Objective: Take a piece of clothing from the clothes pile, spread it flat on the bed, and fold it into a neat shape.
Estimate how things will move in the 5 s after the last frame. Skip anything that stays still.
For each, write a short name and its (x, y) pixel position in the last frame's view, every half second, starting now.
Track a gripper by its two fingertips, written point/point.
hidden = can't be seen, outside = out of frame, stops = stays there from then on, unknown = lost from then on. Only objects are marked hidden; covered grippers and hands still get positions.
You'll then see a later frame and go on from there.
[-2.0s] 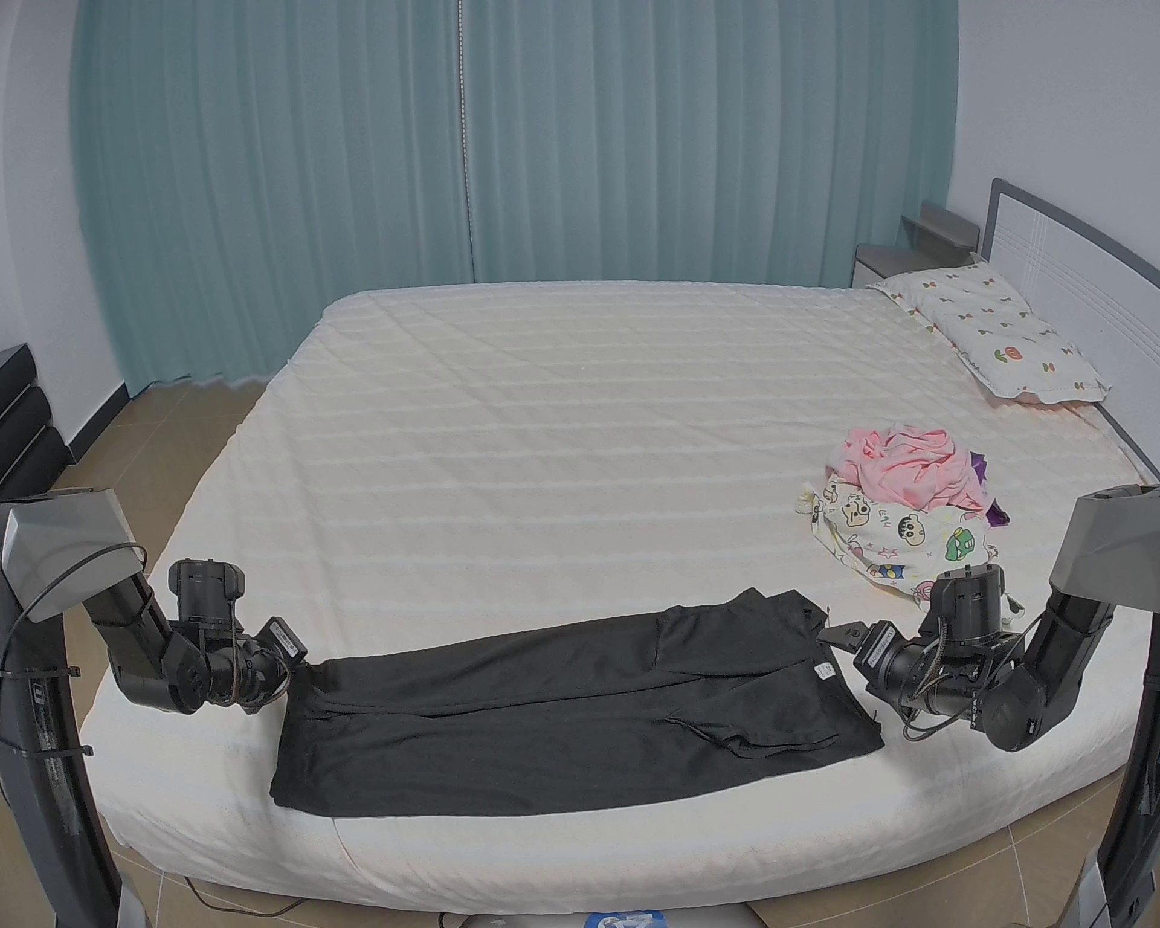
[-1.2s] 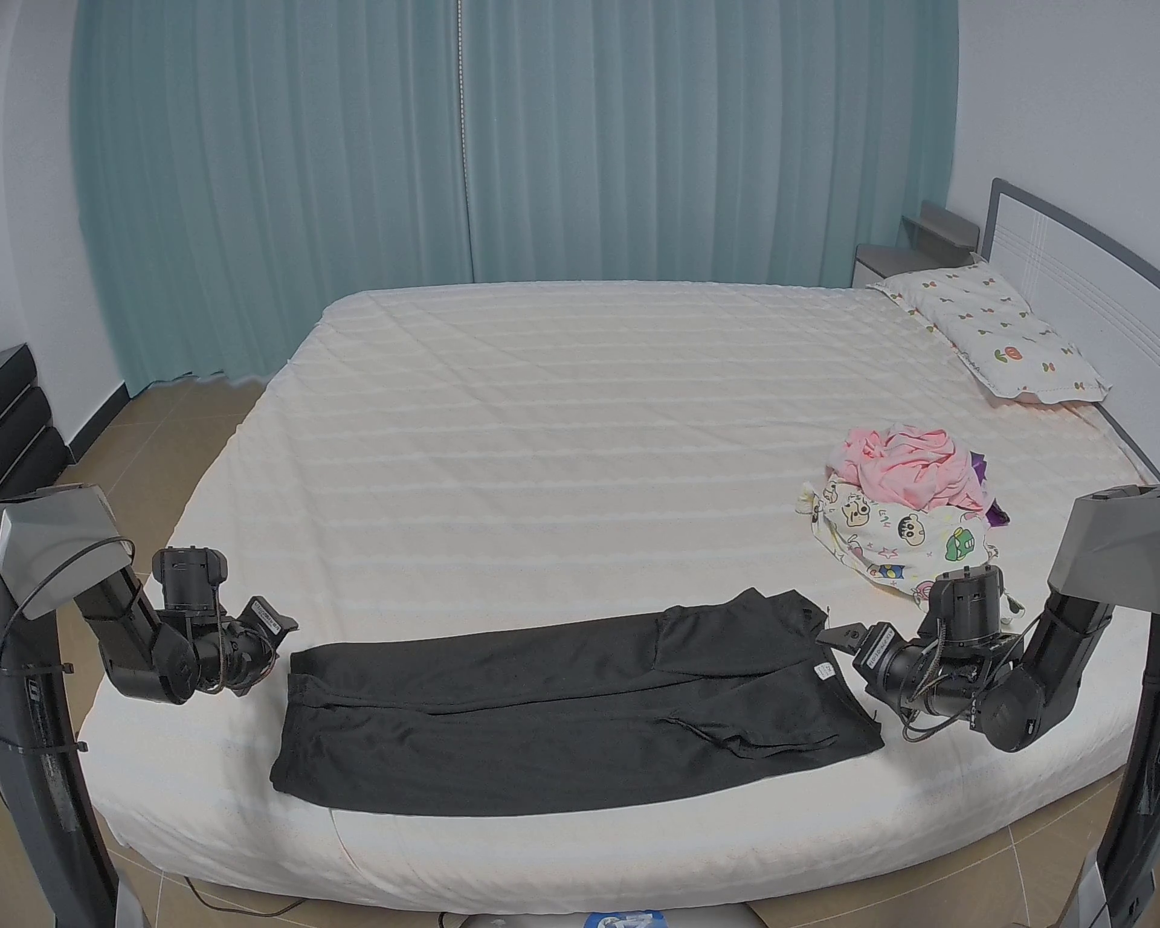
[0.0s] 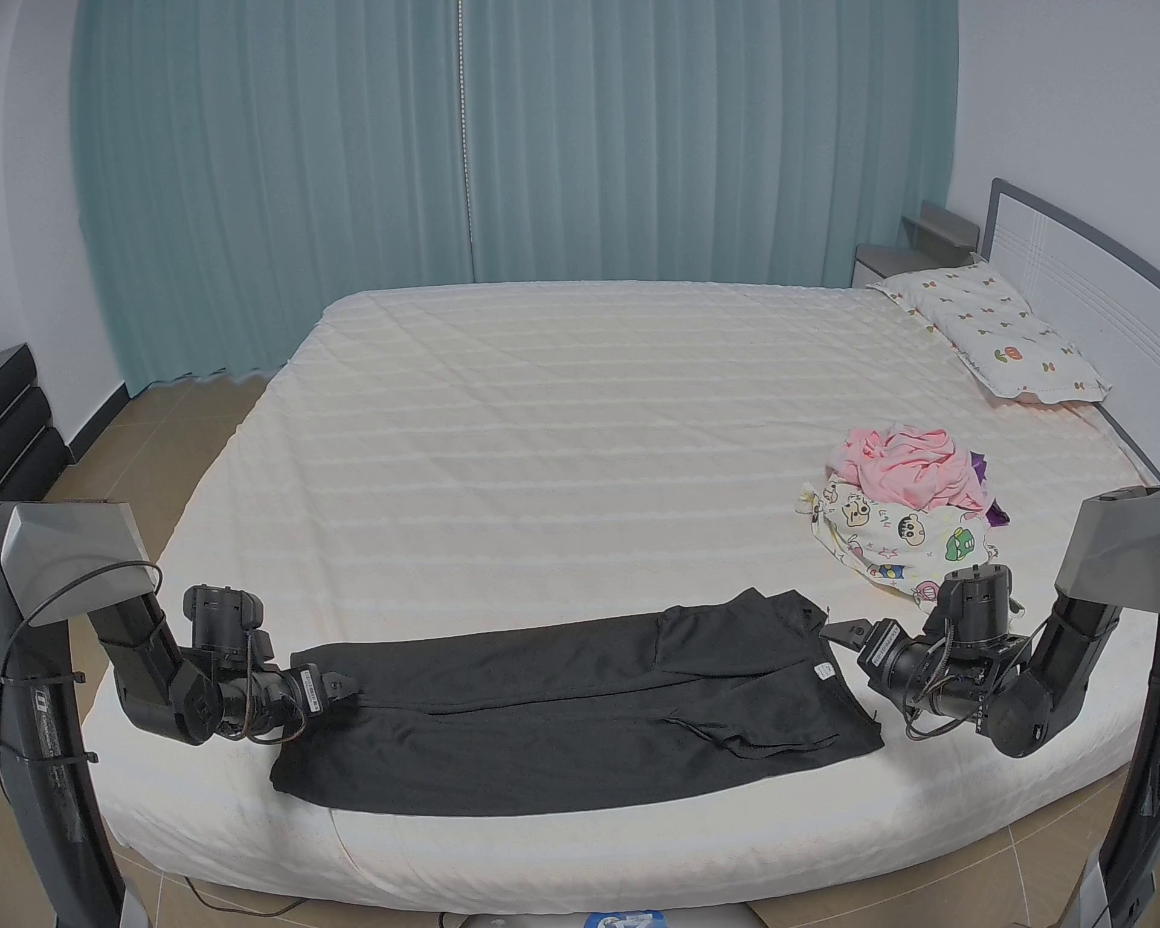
black trousers: (576, 710) (576, 710) (576, 710) (576, 687) (576, 685) (578, 683) (578, 682) (546, 680) (506, 678) (468, 680) (460, 685)
robot's left gripper: (289, 704)/(353, 687) (318, 704)/(323, 702) (315, 701)/(320, 699) (317, 680)/(321, 678) (329, 661)/(334, 659) (362, 635)/(368, 633) (388, 629)/(394, 627) (424, 615)/(430, 613) (465, 605)/(472, 603) (494, 600)/(500, 597) (488, 621)/(557, 571)

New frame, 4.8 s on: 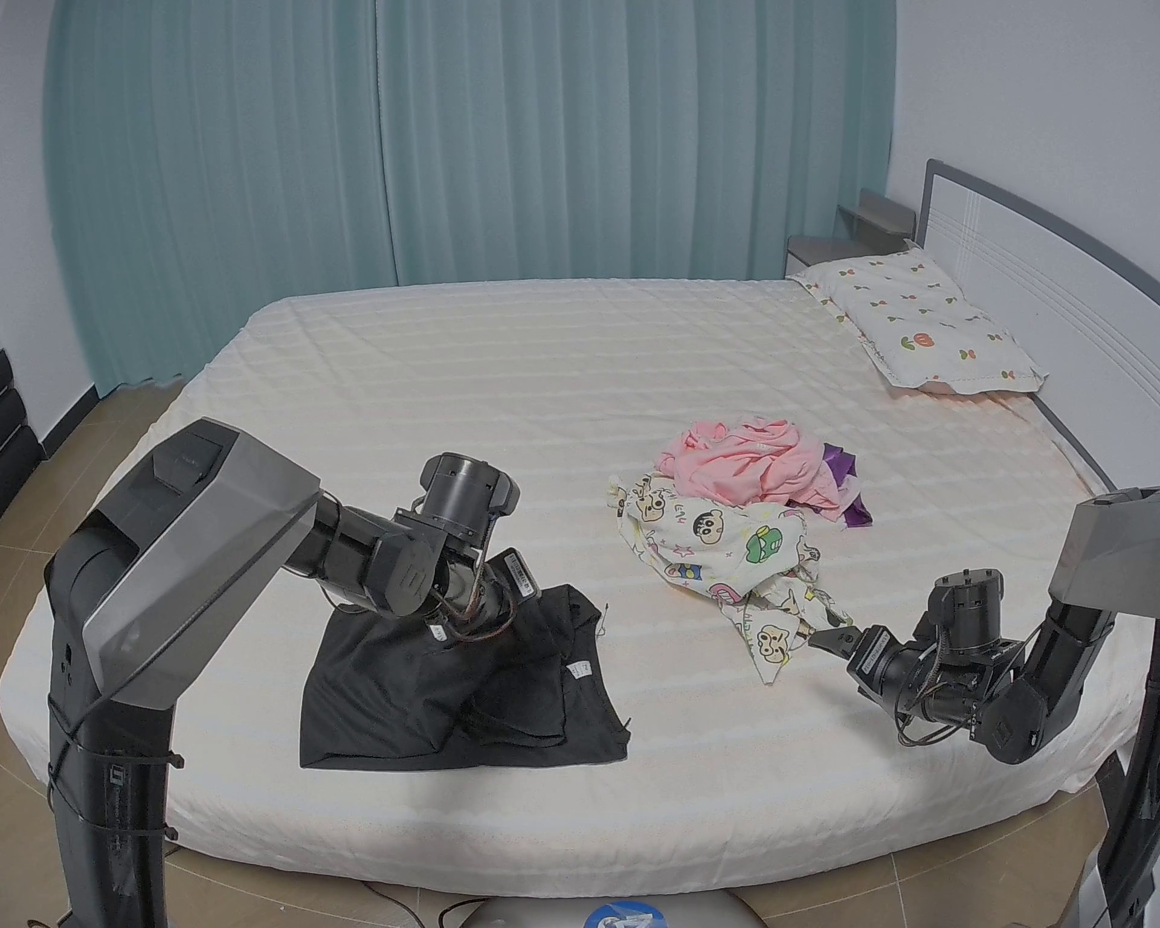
black trousers: (459, 685) (461, 685) (476, 678) (498, 666) (521, 655) (592, 654) (648, 662) (653, 691) stops
robot's left gripper: (492, 621)/(541, 590) (443, 640)/(510, 588) (369, 675)/(423, 615) (352, 669)/(399, 605) (328, 661)/(367, 593) (319, 663)/(356, 594) stops
robot's right gripper: (816, 635)/(862, 683) (816, 635)/(862, 683) (775, 630)/(830, 672) (711, 623)/(779, 654) (689, 605)/(758, 636) (682, 604)/(754, 631) (667, 618)/(746, 635) (644, 652)/(723, 648) (662, 696)/(740, 678) (754, 718)/(832, 702) (806, 698)/(880, 693)

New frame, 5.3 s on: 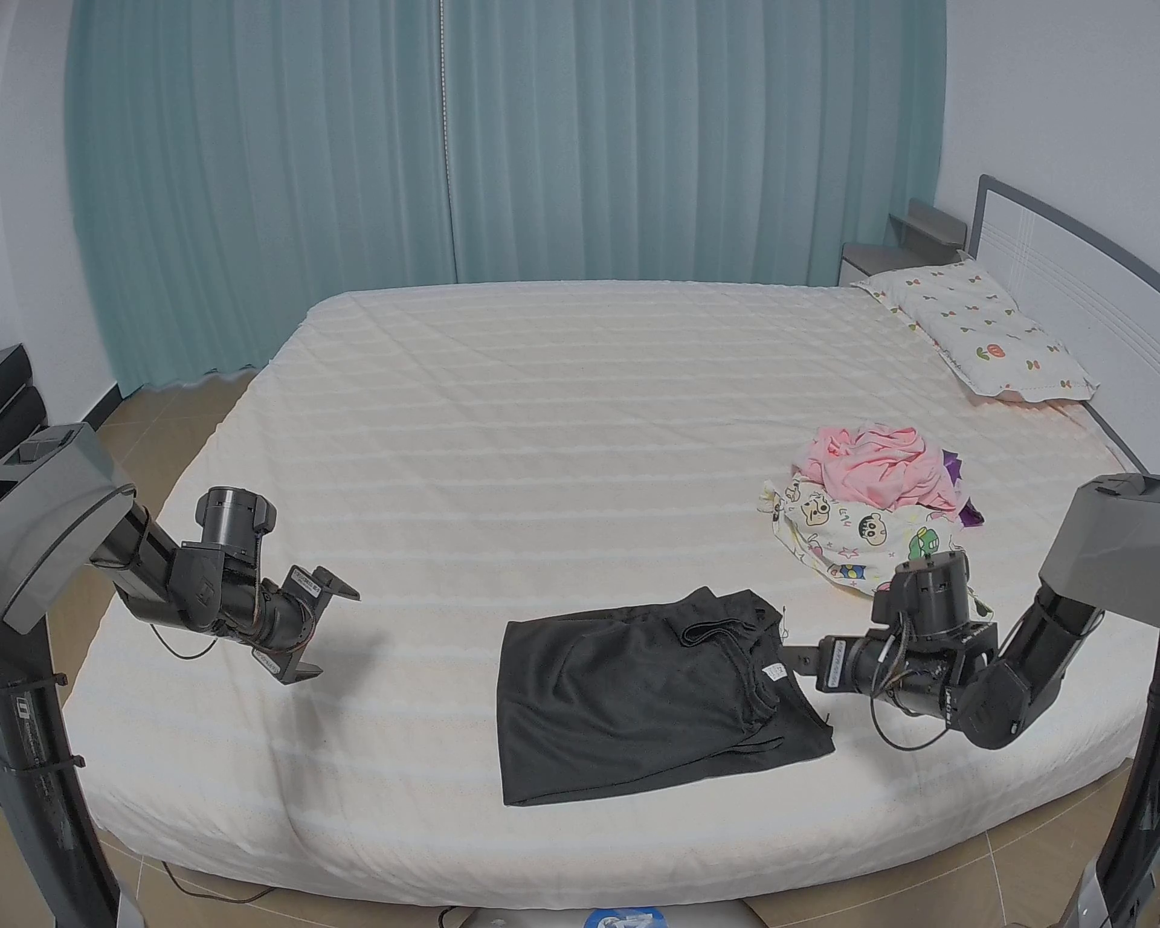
robot's right gripper: (777, 635)/(850, 639) (699, 627)/(774, 618) (713, 611)/(785, 605) (758, 574)/(825, 589) (689, 567)/(754, 582) (677, 589)/(723, 597) (728, 590)/(732, 590) (760, 573)/(763, 574) (751, 567)/(796, 583) (744, 622)/(805, 646) (736, 673)/(794, 691)

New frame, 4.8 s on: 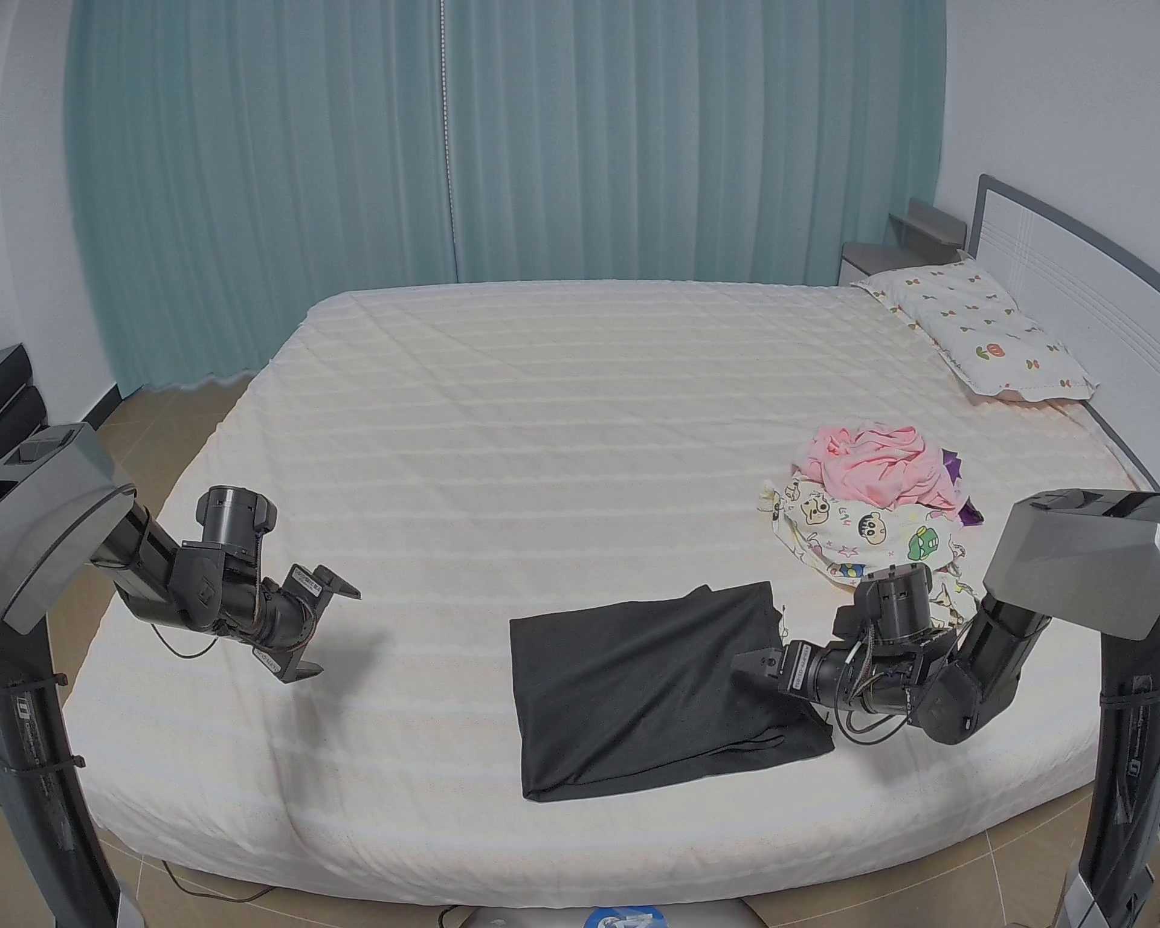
robot's right gripper: (739, 660)/(798, 680) (767, 692)/(773, 694) (795, 713)/(798, 714) (812, 715)/(821, 717) (769, 620)/(827, 642) (755, 585)/(787, 600) (779, 586)/(782, 588) (787, 585)/(794, 591) (762, 616)/(815, 637) (736, 669)/(787, 673) (710, 673)/(742, 676)

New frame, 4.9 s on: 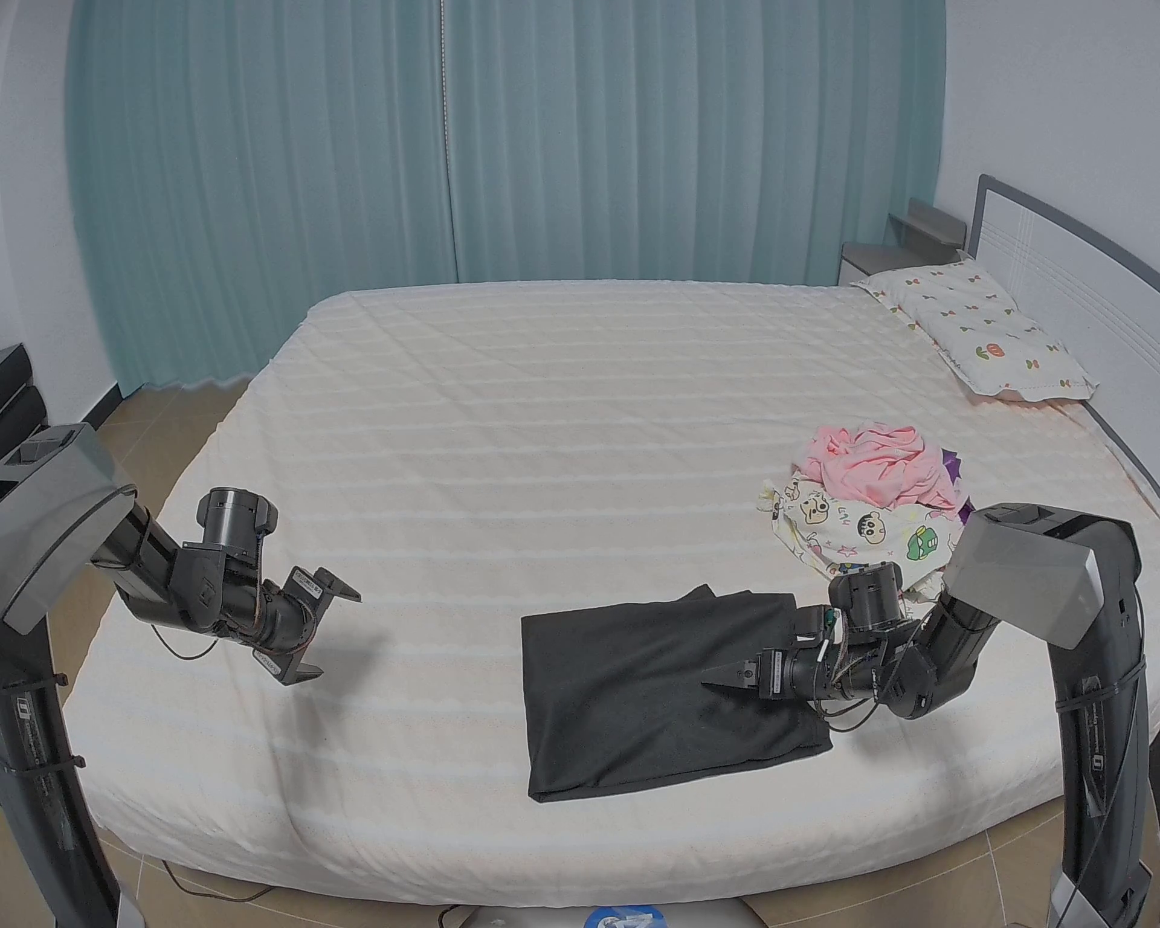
black trousers: (671, 694) (681, 690) (692, 686) (698, 683) (703, 679) (714, 678) (732, 677) (750, 678) (750, 685) (738, 692) (739, 694)
robot's right gripper: (704, 671)/(751, 673) (733, 673)/(738, 674) (762, 673)/(767, 674) (777, 657)/(781, 658) (783, 649)/(788, 650) (794, 646)/(799, 647) (809, 645)/(814, 646) (830, 649)/(835, 650) (830, 643)/(838, 645) (807, 616)/(849, 642) (821, 647)/(867, 677)

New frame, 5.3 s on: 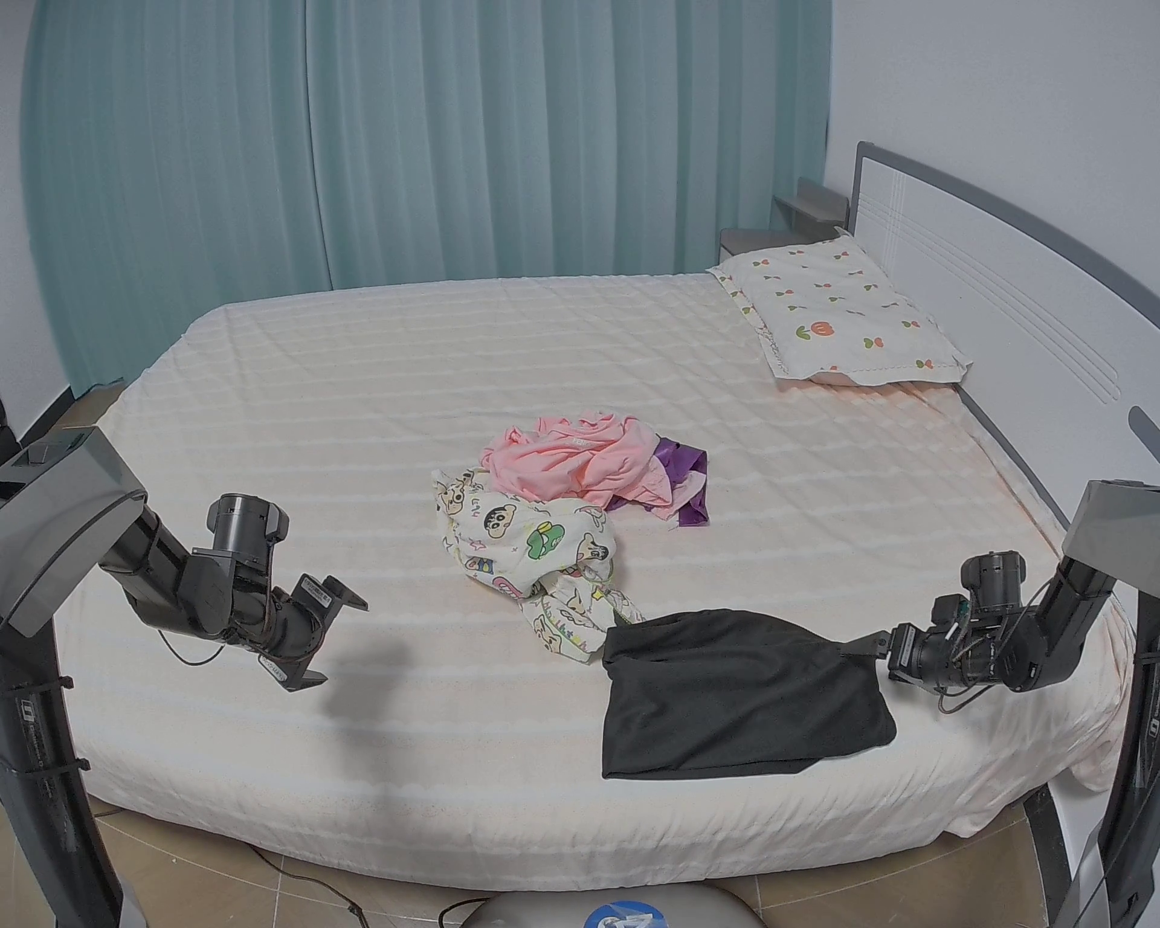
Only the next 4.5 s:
black trousers: (739, 696) (735, 696) (708, 698) (678, 708) (678, 717) (680, 737) stops
robot's left gripper: (328, 675)/(368, 607) (384, 684)/(428, 613) (405, 695)/(450, 623) (402, 702)/(448, 630) (404, 707)/(452, 637) stops
robot's right gripper: (850, 649)/(896, 672) (857, 688)/(900, 699) (841, 710)/(884, 717) (800, 719)/(844, 723) (793, 740)/(834, 742) (824, 773)/(827, 772) (810, 762)/(855, 756) (781, 660)/(822, 687) (782, 668)/(791, 675) (787, 678)/(792, 682)

